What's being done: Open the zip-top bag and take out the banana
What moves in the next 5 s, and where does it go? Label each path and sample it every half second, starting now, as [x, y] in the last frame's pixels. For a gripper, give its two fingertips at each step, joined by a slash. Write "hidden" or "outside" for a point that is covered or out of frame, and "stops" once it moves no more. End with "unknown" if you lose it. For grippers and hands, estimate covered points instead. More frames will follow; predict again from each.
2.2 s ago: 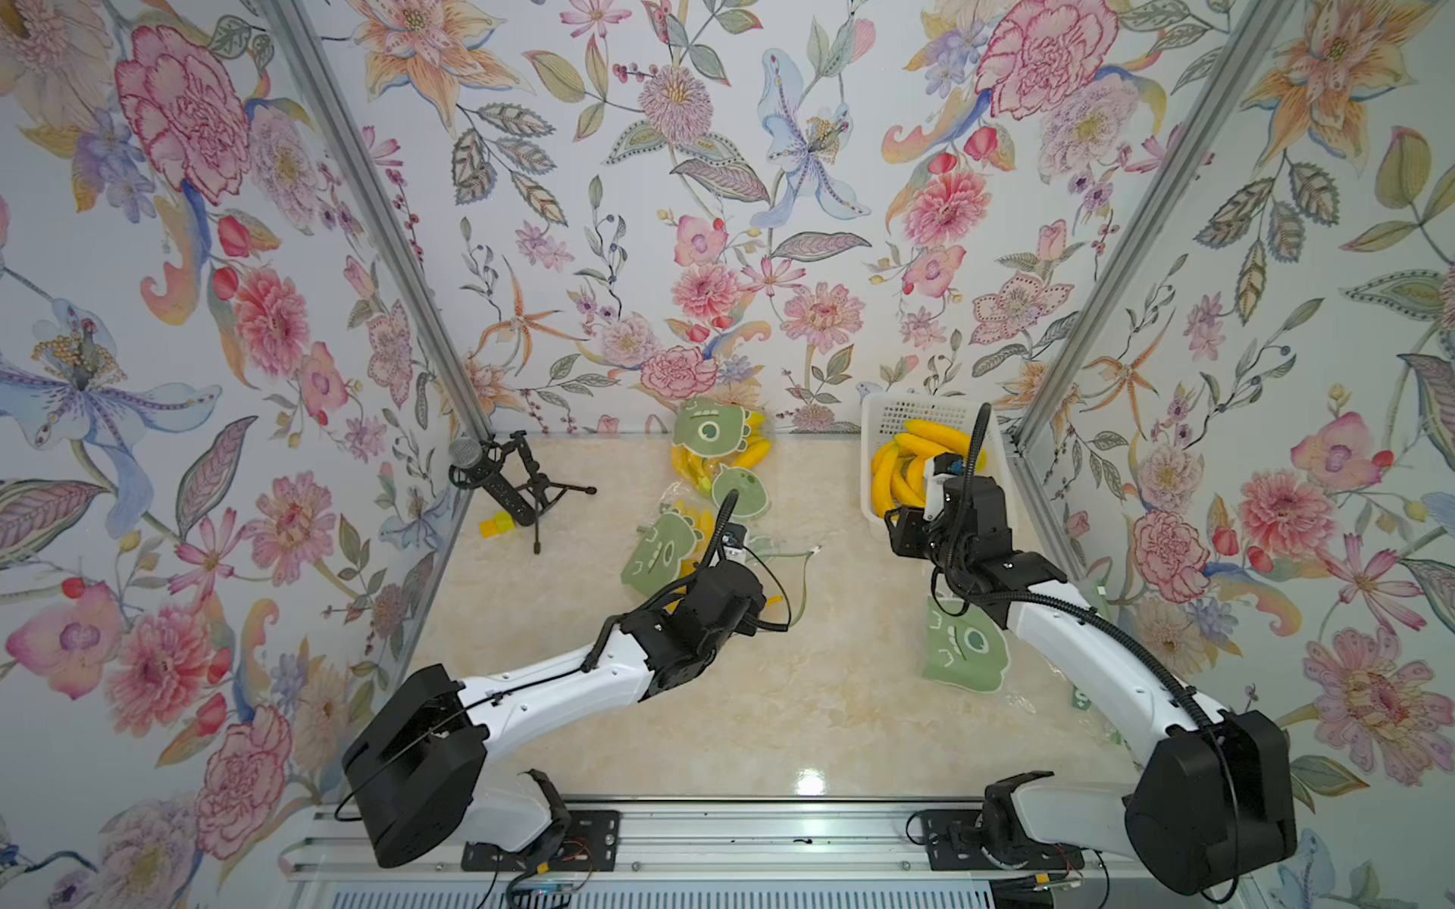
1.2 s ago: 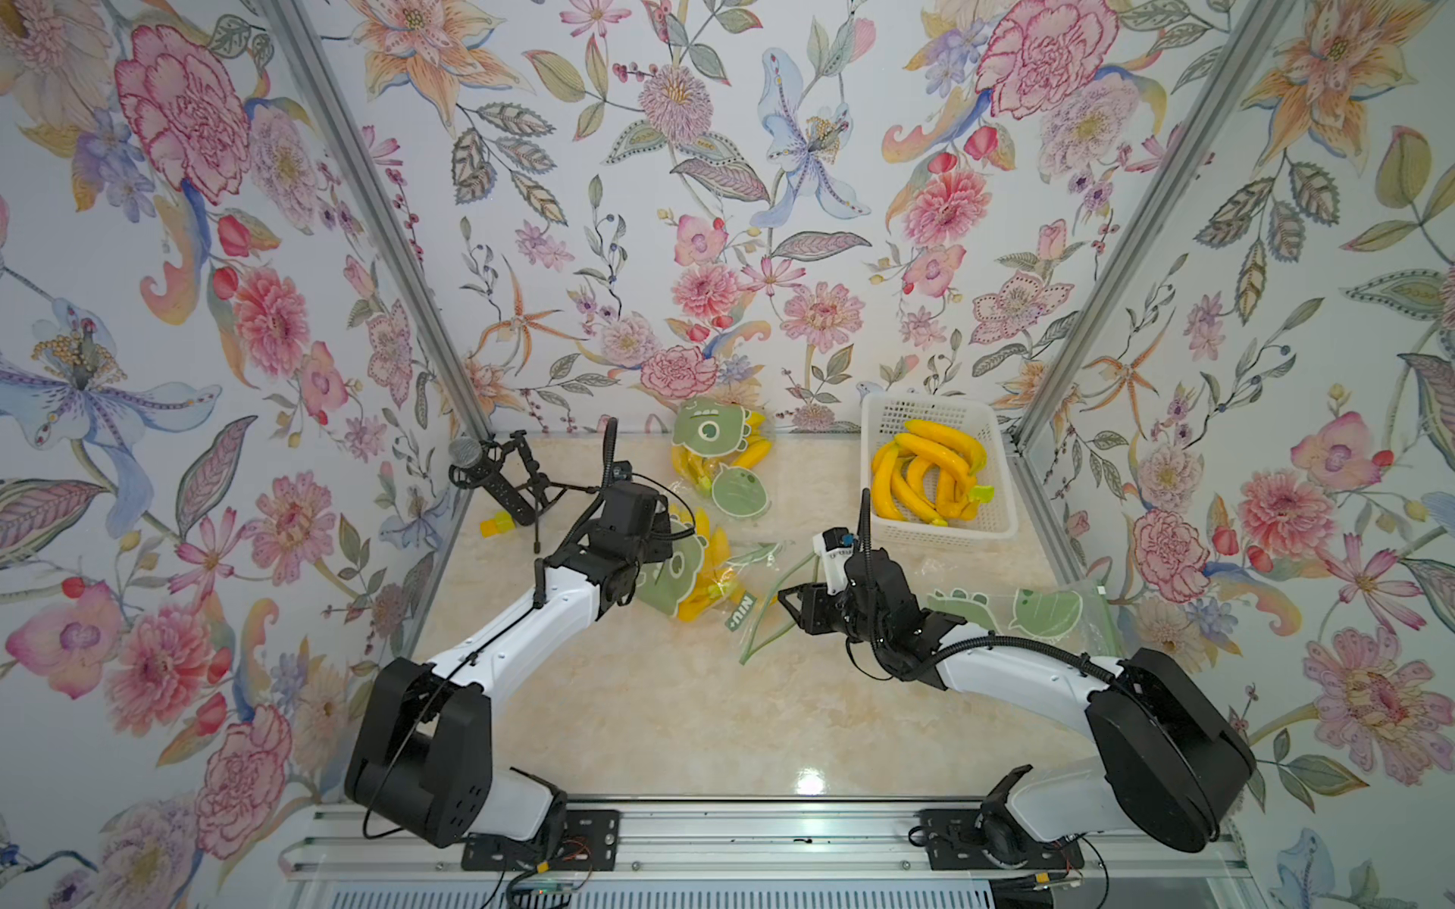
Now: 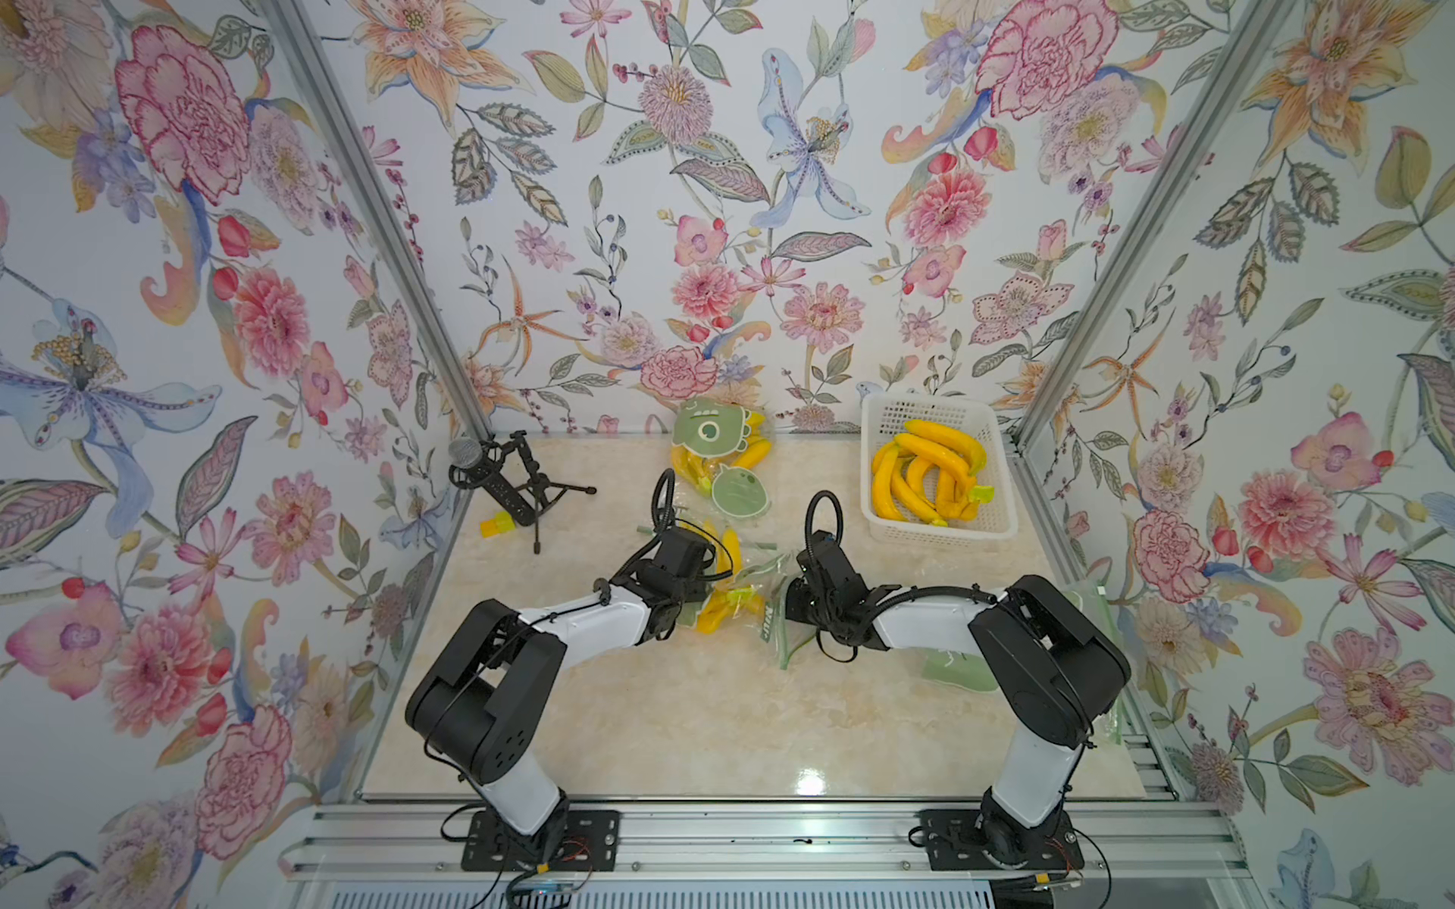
clear zip-top bag with green print: [721, 584] [721, 587] [718, 589] [715, 589] [718, 589] [712, 586] [694, 571] [705, 584] [720, 599] [730, 608] [732, 609]
single yellow banana: [730, 604] [724, 610] [720, 614] [721, 612] [727, 609] [772, 624] [804, 594] [890, 464] [896, 444] [884, 454] [884, 457]
bunch of yellow bananas: [707, 575] [707, 581] [706, 584] [702, 585] [693, 586] [681, 584] [649, 573] [661, 578] [675, 587] [687, 590] [693, 593]
robot's left gripper: [663, 571]/[694, 568] [660, 573]/[688, 570] [664, 571]/[691, 571] [664, 570]/[690, 570] [654, 569]/[679, 568] [639, 565]/[665, 564] [606, 560]/[630, 555] [626, 561]/[648, 560] [644, 570]/[667, 570] [661, 573]/[683, 574] [664, 574]/[686, 576]
robot's right gripper: [773, 595]/[795, 600] [768, 620]/[781, 620] [749, 621]/[767, 610] [732, 634]/[753, 617] [749, 641]/[761, 629] [774, 668]/[786, 658] [801, 642]/[814, 632] [884, 467]/[899, 467] [886, 449]/[901, 450] [873, 460]/[897, 464] [869, 496]/[896, 498]

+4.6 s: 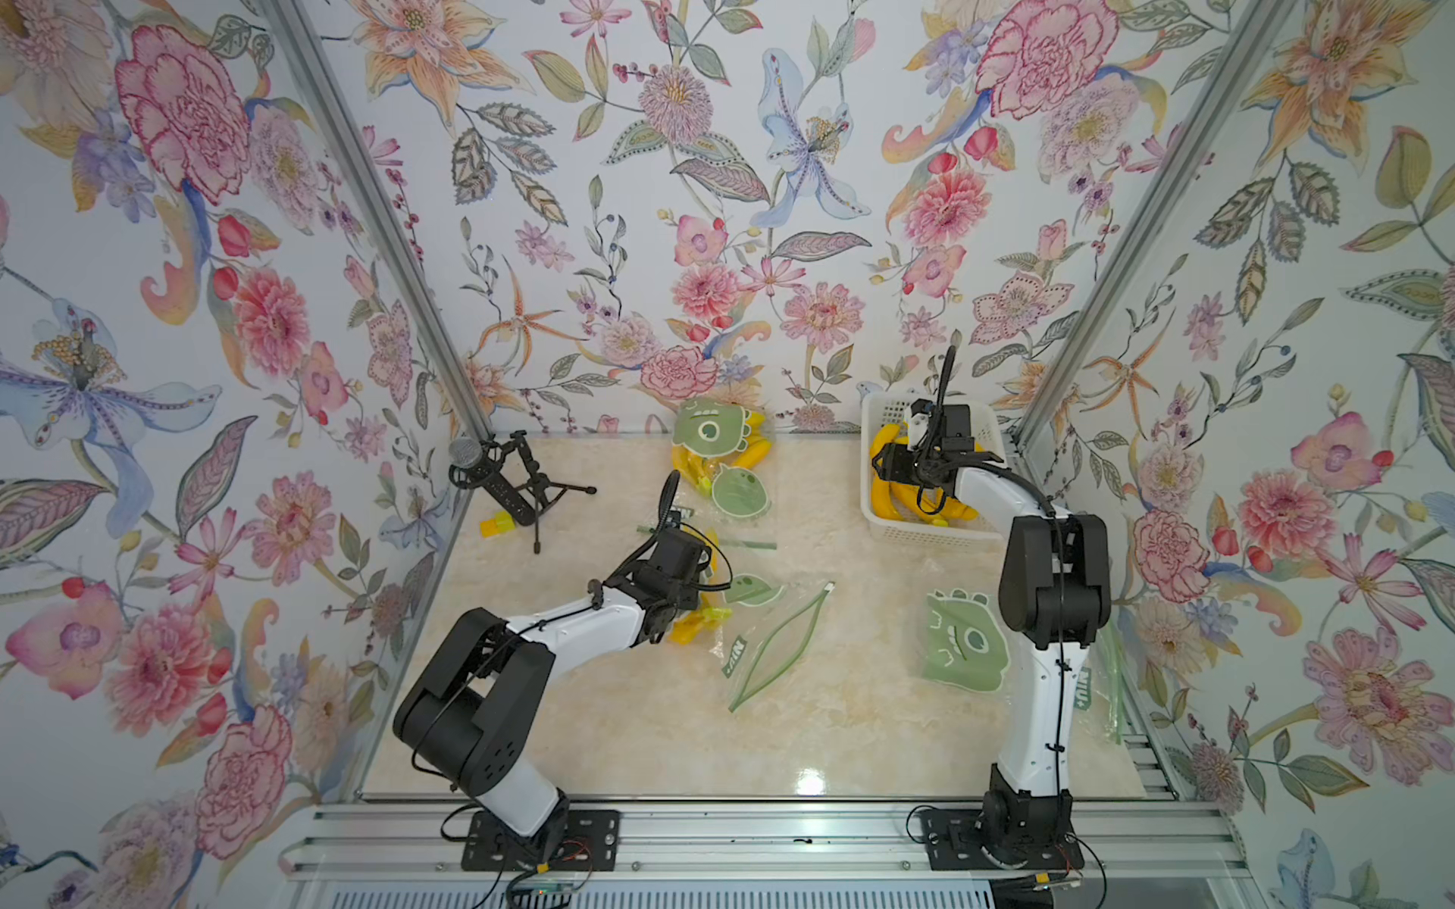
bunch of yellow bananas: [689, 591] [693, 593] [702, 598] [706, 598] [709, 598] [714, 597] [728, 594] [740, 591] [744, 593] [743, 602] [732, 625]
robot's left gripper: [661, 573]/[683, 575] [664, 575]/[687, 577] [663, 575]/[695, 577] [670, 580]/[700, 583] [677, 584]/[709, 588] [681, 587]/[713, 591] [678, 585]/[715, 591] [640, 592]/[687, 592] [678, 596]/[709, 593] [686, 580]/[686, 580] [628, 559]/[629, 559]
robot's right gripper: [874, 460]/[900, 464] [842, 532]/[868, 530] [788, 671]/[808, 656] [771, 665]/[793, 653] [745, 637]/[771, 624] [723, 617]/[748, 598] [724, 625]/[730, 619] [735, 630]/[740, 625] [733, 631]/[737, 626] [735, 635]/[738, 630] [734, 652]/[737, 647]

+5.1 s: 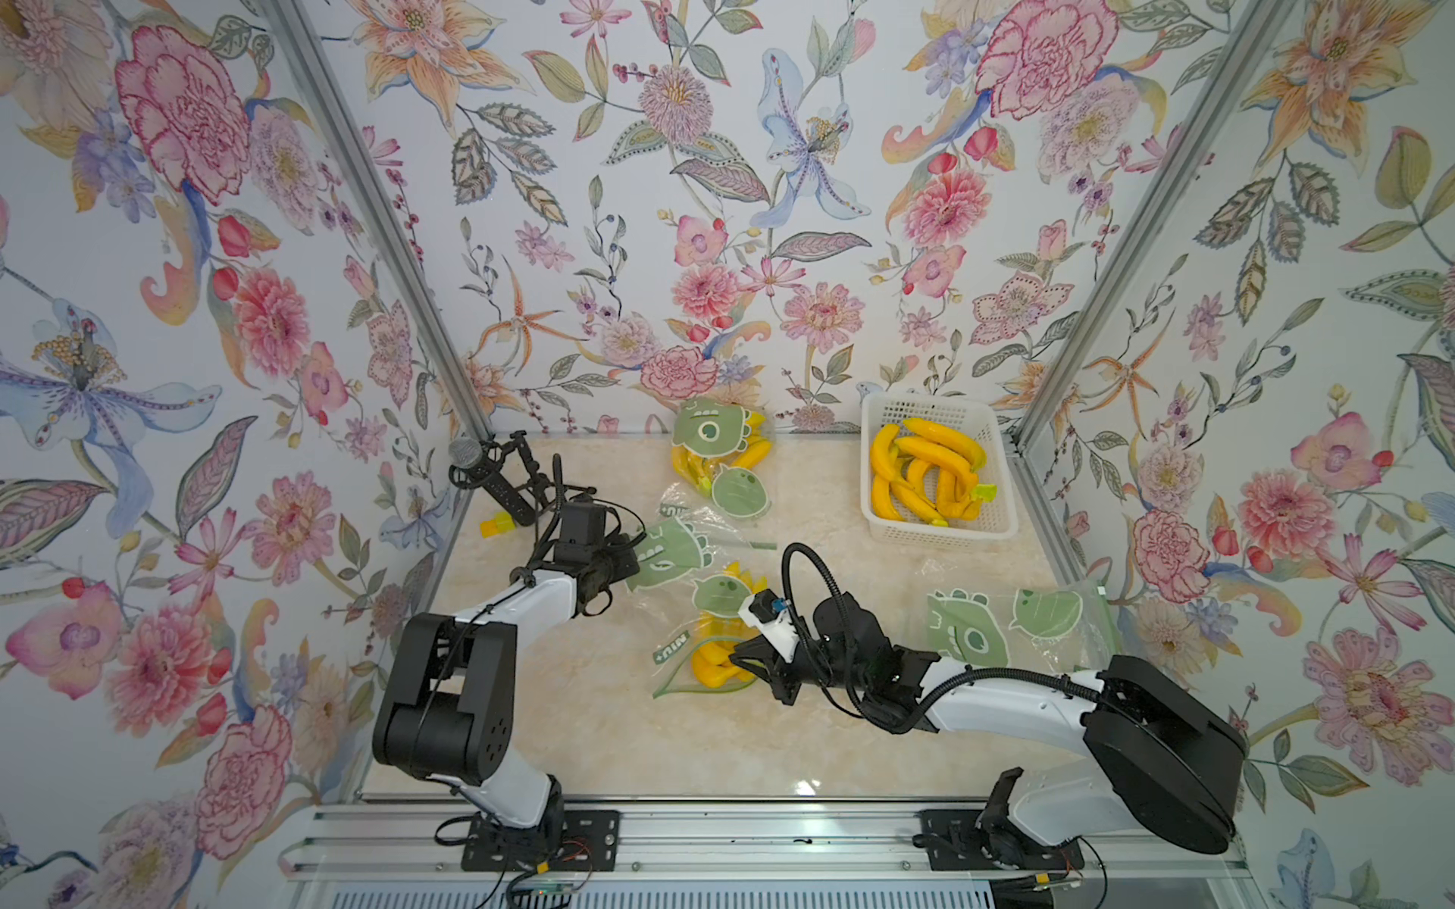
clear zip-top bag with green print: [698, 598] [675, 570] [658, 554] [654, 552] [665, 558] [676, 564] [689, 573] [711, 581] [721, 589] stops
bunch of yellow bananas: [730, 629] [722, 644] [754, 611] [807, 554] [853, 508] [898, 462] [923, 458] [932, 469] stops
robot's left gripper: [621, 555]/[622, 555] [583, 537]/[583, 536] [543, 519]/[544, 519] [553, 543]/[553, 543] [574, 559]/[574, 558] [576, 563]/[577, 562] [592, 560]/[592, 560] [612, 557]/[612, 556] [621, 583]/[622, 582] [617, 594]/[618, 593] [620, 594]/[621, 594]
robot's right gripper: [733, 656]/[736, 650] [717, 682]/[719, 676] [746, 666]/[749, 660] [832, 537]/[836, 533] [886, 414]/[891, 413] [906, 429]/[911, 429] [914, 469]/[934, 474] [874, 496]/[906, 499] [801, 607]/[834, 622] [768, 623]/[797, 648] [761, 623]/[767, 629]

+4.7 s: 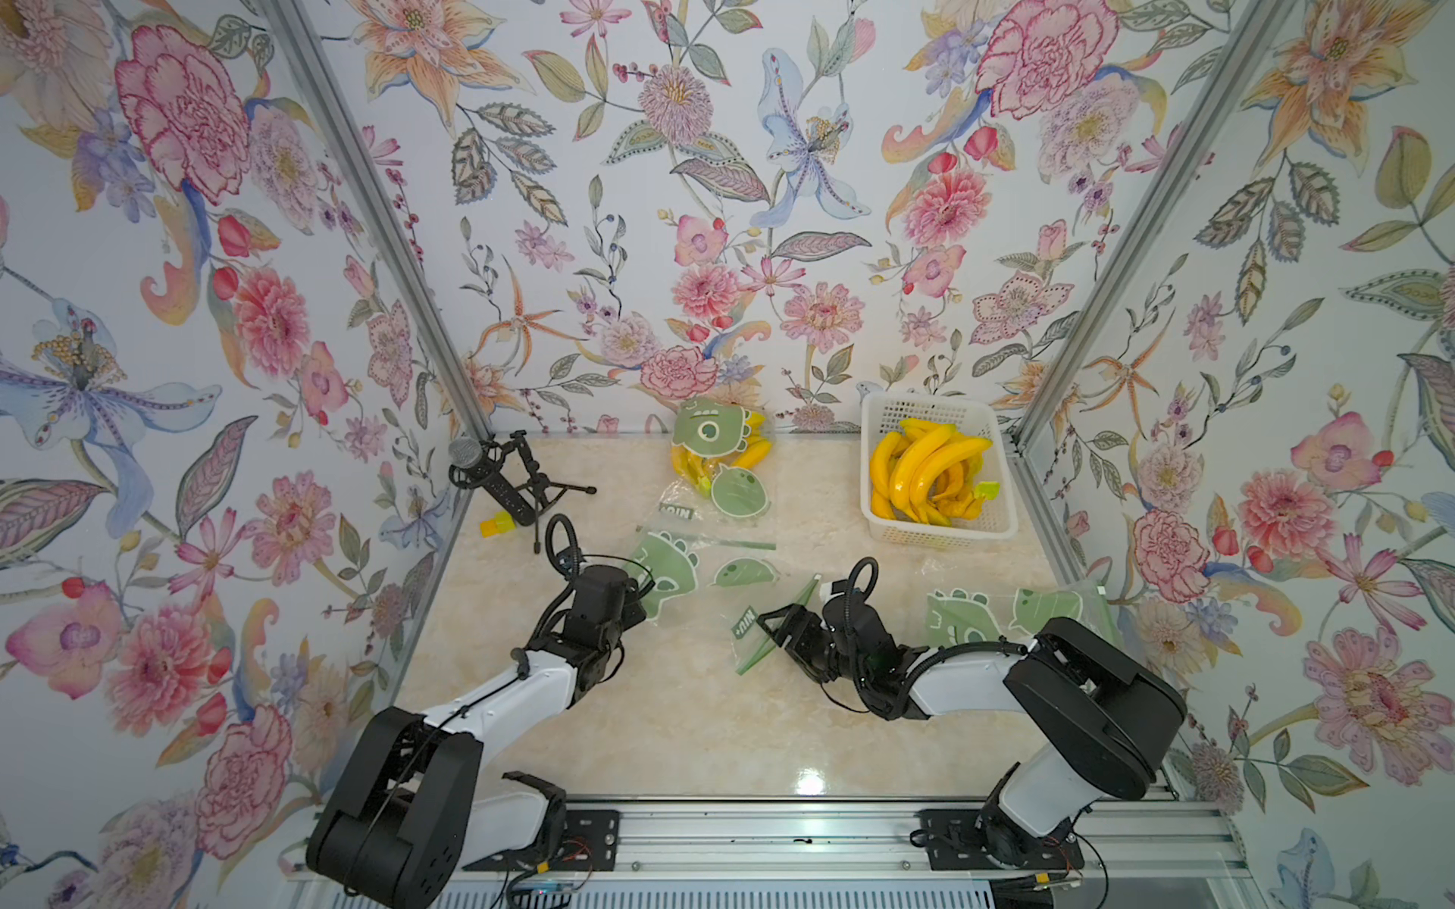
clear zip-top bag with green print: [723, 593] [734, 585] [757, 575] [862, 590] [966, 604] [993, 614] [1005, 629] [989, 641] [999, 633] stops
robot's left gripper: [620, 594]/[620, 594] [616, 591]/[616, 591] [592, 581]/[625, 564] [552, 558]/[594, 539] [552, 560]/[594, 543] [558, 560]/[599, 545] [559, 562]/[600, 547] [565, 562]/[605, 548] [609, 527]/[652, 520] [636, 499]/[676, 497] [662, 508]/[678, 508]
robot's right gripper: [761, 621]/[785, 647] [772, 620]/[773, 621] [834, 586]/[835, 586] [959, 572]/[961, 572] [1081, 610]/[1083, 610] [1091, 616]/[1134, 625] [968, 578]/[1022, 588] [963, 624]/[1014, 639] [987, 598]/[1040, 615] [890, 565]/[942, 566] [849, 597]/[894, 593]

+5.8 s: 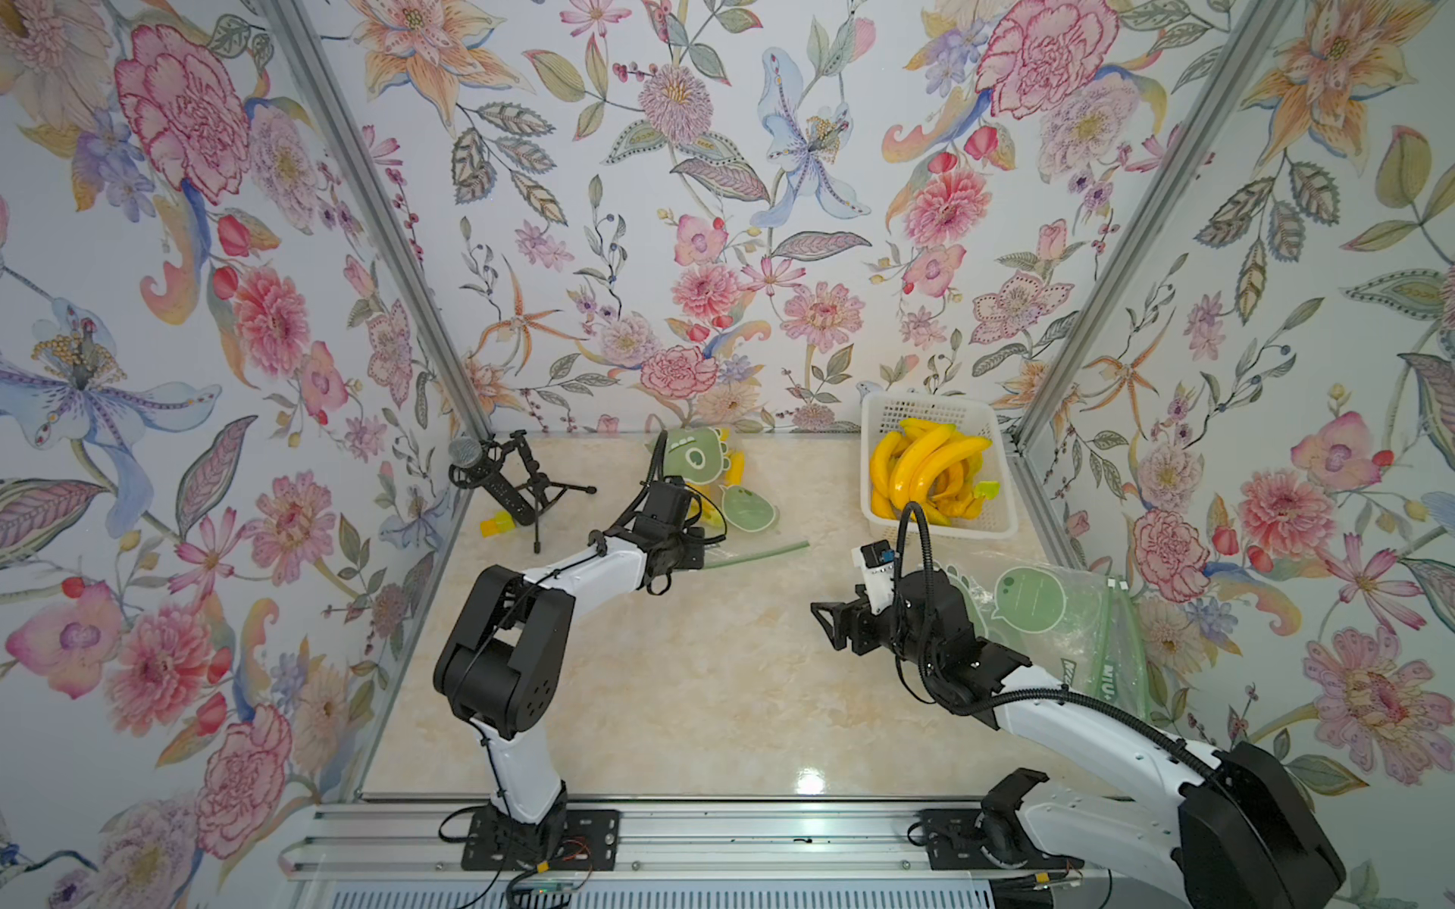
clear zip-top bag with green print: [721, 495] [721, 514] [721, 528] [721, 534] [724, 536] [731, 545] [734, 549] stops
bunch of yellow bananas: [707, 482] [707, 501] [707, 515] [707, 523] [708, 525] [717, 538] [720, 544] stops
robot's left gripper: [688, 545]/[688, 545] [699, 565]/[699, 565] [711, 575]/[711, 575] [720, 574]/[721, 574] [720, 576]/[721, 576] [683, 550]/[718, 557] [723, 576]/[747, 598] [739, 591]/[752, 606] [746, 587]/[754, 596] [755, 594]/[755, 595] [758, 598]/[759, 599]
robot's right gripper: [814, 607]/[854, 590] [750, 628]/[774, 578] [741, 617]/[761, 577] [749, 593]/[758, 578] [758, 587]/[759, 585] [771, 587]/[772, 586] [782, 583]/[782, 582] [789, 582]/[790, 581] [788, 584]/[788, 583] [783, 597]/[796, 577] [763, 594]/[770, 577]

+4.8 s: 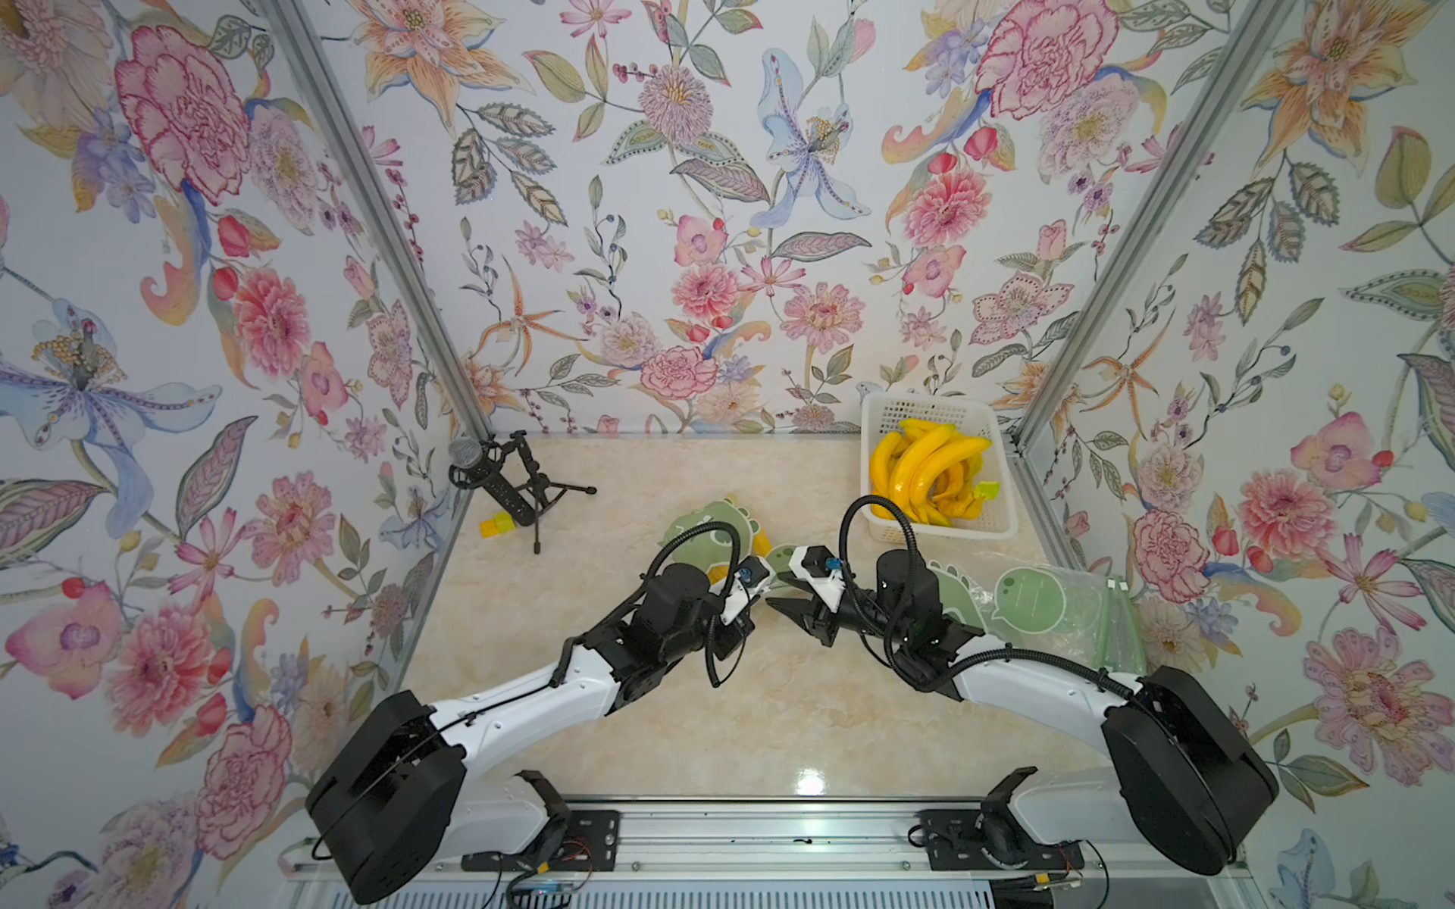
clear zip-top bag with green print: [737, 557] [737, 557] [735, 557] [730, 554] [718, 549] [707, 543] [712, 550] stops
bunch of yellow bananas: [725, 552] [725, 554] [725, 554] [719, 553] [704, 551] [689, 548] stops
robot's left gripper: [758, 598]/[758, 598] [757, 599]/[757, 599] [753, 599]/[754, 600] [746, 595]/[747, 595] [694, 562]/[695, 562] [673, 562]/[674, 563] [665, 560]/[666, 561] [665, 473]/[697, 489] [729, 558]/[754, 577] [731, 578]/[738, 583] [742, 572]/[743, 573]
robot's right gripper: [768, 599]/[778, 577] [761, 597]/[766, 583] [757, 598]/[758, 595] [769, 596]/[770, 593] [788, 583]/[790, 580] [804, 572]/[806, 569] [810, 568]/[812, 565] [825, 562]/[827, 559] [819, 564]/[821, 561] stops

